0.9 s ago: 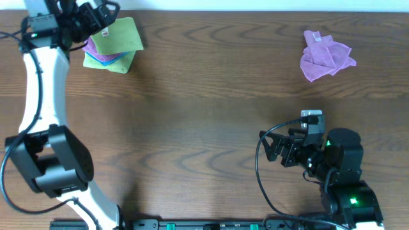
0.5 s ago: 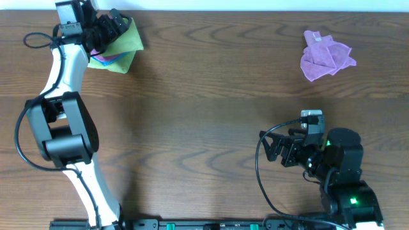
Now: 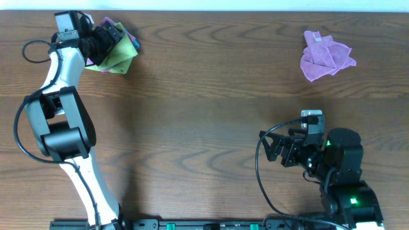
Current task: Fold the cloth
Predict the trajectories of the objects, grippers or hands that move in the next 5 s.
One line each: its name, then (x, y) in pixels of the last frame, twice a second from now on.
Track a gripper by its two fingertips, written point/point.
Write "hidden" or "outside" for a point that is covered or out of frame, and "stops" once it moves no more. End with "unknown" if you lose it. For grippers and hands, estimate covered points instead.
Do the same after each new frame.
green cloth with white tag: (116, 46) (115, 37) stops
robot's left gripper: (108, 49)/(123, 32) (105, 32)/(121, 18) (101, 3)/outside (83, 27)/(116, 24) (93, 111)/(128, 116) (104, 157)/(137, 166) (101, 169)/(134, 170) (96, 171)/(129, 167) stops
robot's right gripper: (261, 133)/(287, 131) (261, 133)/(287, 131) (261, 133)/(287, 131) (261, 133)/(287, 131) (261, 133)/(287, 131) (261, 133)/(287, 131) (261, 133)/(287, 131) (261, 133)/(287, 131) (266, 138)/(295, 137) (277, 156)/(309, 152) (279, 158)/(311, 156)

